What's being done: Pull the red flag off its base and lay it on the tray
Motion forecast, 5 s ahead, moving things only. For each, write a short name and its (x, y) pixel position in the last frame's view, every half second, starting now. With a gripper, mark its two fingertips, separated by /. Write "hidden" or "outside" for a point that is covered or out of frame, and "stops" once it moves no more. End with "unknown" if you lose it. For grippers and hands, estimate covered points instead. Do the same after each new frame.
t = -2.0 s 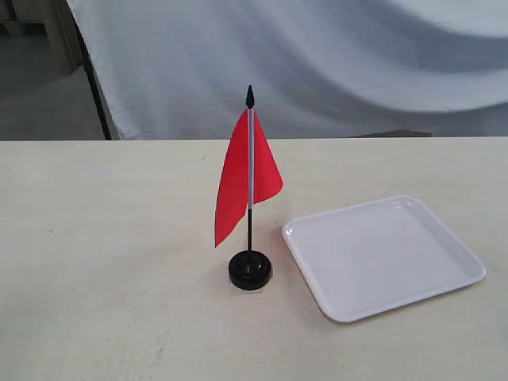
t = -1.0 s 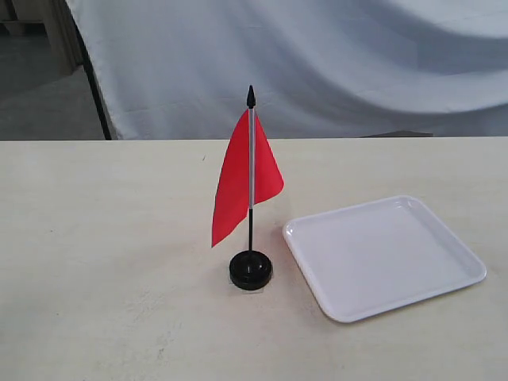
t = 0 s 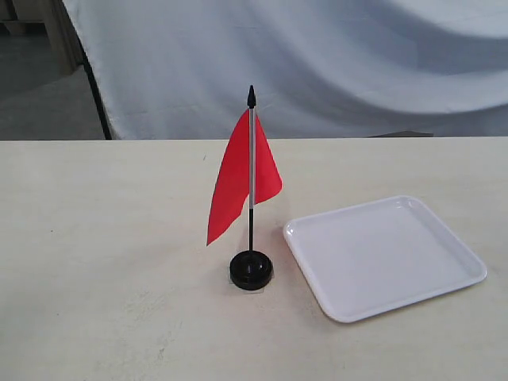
red flag on pole: (245, 171) (245, 171) (246, 171) (245, 171) (243, 173) (244, 167) (250, 144) (373, 169) (373, 244) (362, 258) (355, 262)
robot's right gripper: outside (394, 155)/(394, 155) (271, 227)/(272, 227) (246, 241)/(291, 207) (214, 238)/(261, 203) (223, 217)/(227, 213) (221, 192)/(223, 191) (445, 195)/(447, 194) (457, 213)/(457, 211) (416, 240)/(415, 238) (418, 261)/(409, 225)

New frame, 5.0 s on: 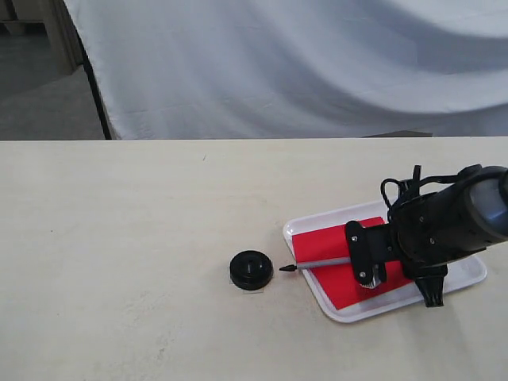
robot's right gripper: (418, 261)/(409, 225) (428, 254)/(431, 216) (427, 275)/(427, 275) outside outside outside outside outside outside stops

